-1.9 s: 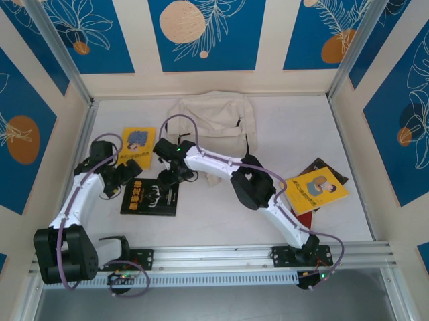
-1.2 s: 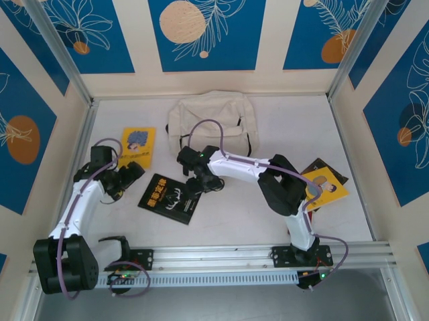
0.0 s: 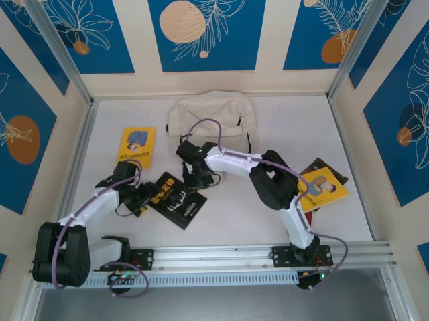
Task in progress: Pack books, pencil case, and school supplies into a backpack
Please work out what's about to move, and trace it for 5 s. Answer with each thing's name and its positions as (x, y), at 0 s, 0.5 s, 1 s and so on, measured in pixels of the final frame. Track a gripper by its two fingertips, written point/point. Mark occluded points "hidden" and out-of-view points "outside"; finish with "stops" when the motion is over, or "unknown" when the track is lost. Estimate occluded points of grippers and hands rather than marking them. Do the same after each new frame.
black book with antler cover: (176, 200) (181, 199) (181, 199) (181, 199) (181, 199) (186, 194) (188, 189) (185, 190) (171, 165) (174, 118) (177, 108)
robot's left gripper: (147, 203)/(158, 191) (158, 186)/(166, 178) (158, 193)/(168, 184) (162, 199)/(173, 191) (164, 200)/(175, 192) (170, 195)/(180, 187) (177, 184)/(183, 178) (172, 185)/(174, 184) (160, 161)/(162, 161) (165, 119)/(166, 117) (169, 108)/(170, 106)
robot's right gripper: (194, 186)/(200, 184) (200, 196)/(206, 195) (199, 187)/(206, 186) (199, 188)/(205, 187) (199, 188)/(204, 187) (202, 185)/(207, 184) (202, 184)/(207, 184) (197, 183)/(211, 182) (199, 158)/(214, 163) (208, 127)/(217, 142) (204, 113)/(204, 133)

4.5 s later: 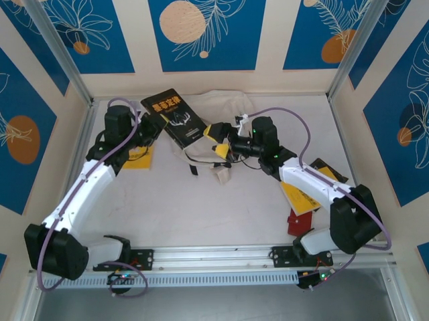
black book with antler cover: (174, 118) (177, 108) (176, 108) (182, 113) (208, 119) (233, 123) (258, 128) (272, 131) (278, 132) (280, 133) (281, 134)
cream backpack: (214, 130) (214, 130) (214, 130) (214, 130) (214, 130) (214, 133) (213, 135) (214, 139) (215, 145) (216, 148) (216, 148)
robot's left gripper: (165, 118)/(166, 117) (169, 108)/(170, 106) (169, 110)/(169, 108) (169, 112)/(170, 110) (180, 129)/(190, 120) (209, 144)/(223, 142) (210, 159)/(225, 159) (213, 177)/(228, 179) (219, 165)/(234, 169) (222, 173)/(236, 178) (226, 172)/(229, 173)
robot's right gripper: (208, 126)/(216, 142) (204, 112)/(204, 133) (204, 108)/(201, 119) (205, 113)/(204, 116) (232, 114)/(233, 117) (273, 121)/(274, 124) (284, 128)/(285, 131) (284, 130)/(285, 133) (295, 131)/(296, 134) (299, 134)/(300, 137) (298, 134)/(299, 137)

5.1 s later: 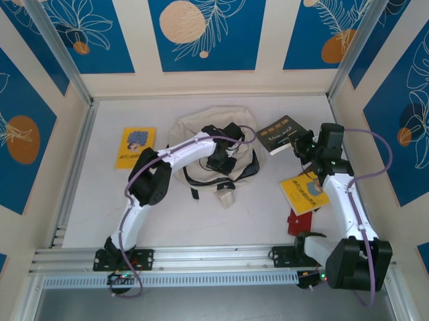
black book with antler cover: (282, 134) (290, 142) (273, 154) (254, 150) (240, 136) (226, 129) (223, 135) hidden hidden hidden hidden
yellow book with blue-haired figure: (136, 148) (136, 148) (136, 148) (136, 148) (136, 148) (136, 148) (136, 148) (136, 148) (136, 148) (139, 151) (146, 159)
cream backpack: (217, 148) (218, 147) (219, 145) (222, 144) (225, 144) stops
robot's left gripper: (227, 170)/(228, 170) (224, 145)/(224, 145) (228, 130)/(228, 130) (235, 117)/(235, 117) (236, 113)/(236, 113) (237, 111)/(237, 111) (231, 111)/(231, 111) (219, 119)/(224, 119) (156, 136)/(174, 128) (140, 149)/(157, 141) (142, 148)/(159, 140)
robot's right gripper: (299, 135)/(300, 138) (306, 143)/(308, 146) (292, 153)/(293, 156) (269, 152)/(270, 155) (258, 134)/(259, 137) (243, 128)/(244, 130) (241, 129)/(245, 140) (256, 145)/(265, 156) (271, 149)/(287, 161) (257, 150)/(273, 159) (254, 150)/(270, 160)

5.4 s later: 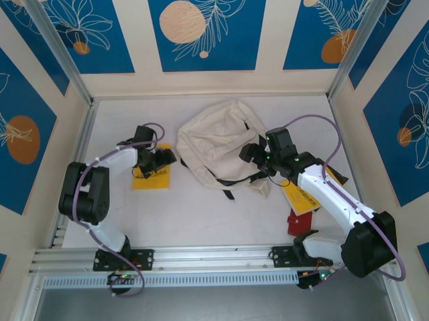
yellow book with blue-haired figure: (152, 166) (168, 183) (171, 186) (171, 186) (171, 186) (171, 185) (173, 182) (174, 179) (172, 179) (160, 161) (165, 136)
robot's left gripper: (157, 168)/(174, 159) (175, 186)/(194, 177) (144, 179)/(163, 167) (146, 192)/(164, 180) (151, 193)/(165, 184) (154, 193)/(166, 186) (156, 188)/(167, 181) (166, 183)/(173, 175) (165, 182)/(166, 180) (157, 166)/(159, 165) (164, 135)/(164, 133)
robot's right gripper: (249, 150)/(265, 159) (234, 152)/(251, 159) (192, 162)/(203, 163) (188, 173)/(195, 172) (189, 176)/(194, 175) (188, 178)/(193, 177) (189, 177)/(193, 177) (188, 176)/(192, 176) (187, 176)/(195, 177) (197, 152)/(211, 158) (212, 130)/(218, 147)

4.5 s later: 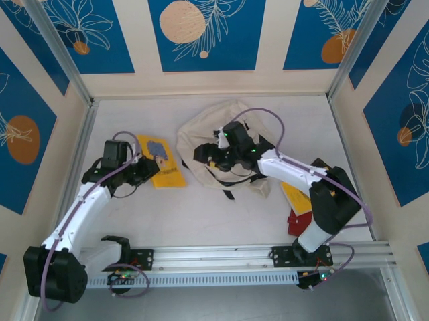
yellow book with blue-haired figure: (160, 161) (165, 136) (172, 124) (176, 120) (187, 119) (236, 121) (285, 123) (294, 129) (297, 136) (283, 145) (251, 149)
robot's left gripper: (157, 167)/(159, 165) (163, 135)/(164, 133) (173, 129)/(174, 126) (178, 124)/(178, 122) (179, 126)/(180, 120) (185, 136)/(198, 123) (239, 151)/(258, 151) (250, 164)/(258, 166) (244, 151)/(244, 151) (232, 115)/(232, 115) (236, 116)/(236, 116)
robot's right gripper: (196, 153)/(211, 159) (212, 130)/(218, 147) (196, 120)/(197, 140) (193, 121)/(192, 132) (194, 124)/(194, 127) (240, 123)/(241, 125) (297, 131)/(299, 133) (299, 142)/(300, 144) (301, 148)/(303, 151) (290, 157)/(292, 159) (260, 155)/(262, 157)

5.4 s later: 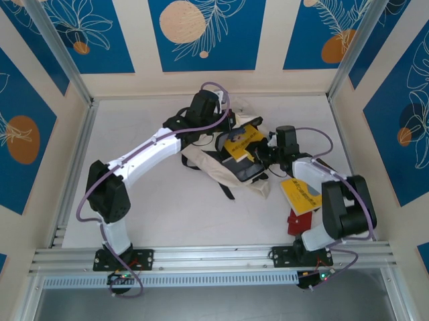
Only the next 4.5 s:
yellow book with blue-haired figure: (239, 138) (227, 134) (226, 135) hidden hidden hidden hidden hidden hidden hidden
cream backpack: (226, 143) (226, 143) (226, 143) (227, 144) (224, 145) (212, 148) (196, 150) stops
yellow book with grey circle illustration: (314, 191) (314, 191) (314, 191) (314, 191) (314, 191) (314, 191) (314, 191) (311, 187) (293, 172) (280, 165)
dark brown book: (316, 185) (316, 185) (316, 185) (316, 185) (316, 185) (316, 185) (316, 185) (313, 181) (297, 166) (285, 159)
robot's left gripper: (236, 115)/(236, 115) (235, 115)/(235, 115) (228, 114)/(231, 114) (221, 125)/(235, 121) (218, 141)/(232, 136) (186, 146)/(199, 140) (170, 148)/(185, 141) (174, 137)/(192, 130) (184, 136)/(202, 130) (191, 138)/(209, 133)
robot's right gripper: (249, 147)/(250, 149) (234, 137)/(237, 144) (263, 143)/(270, 154) (286, 152)/(296, 166) (291, 152)/(302, 165) (308, 159)/(321, 175) (330, 175)/(343, 197) (325, 187)/(335, 207) (300, 166)/(313, 179) (292, 165)/(304, 177)

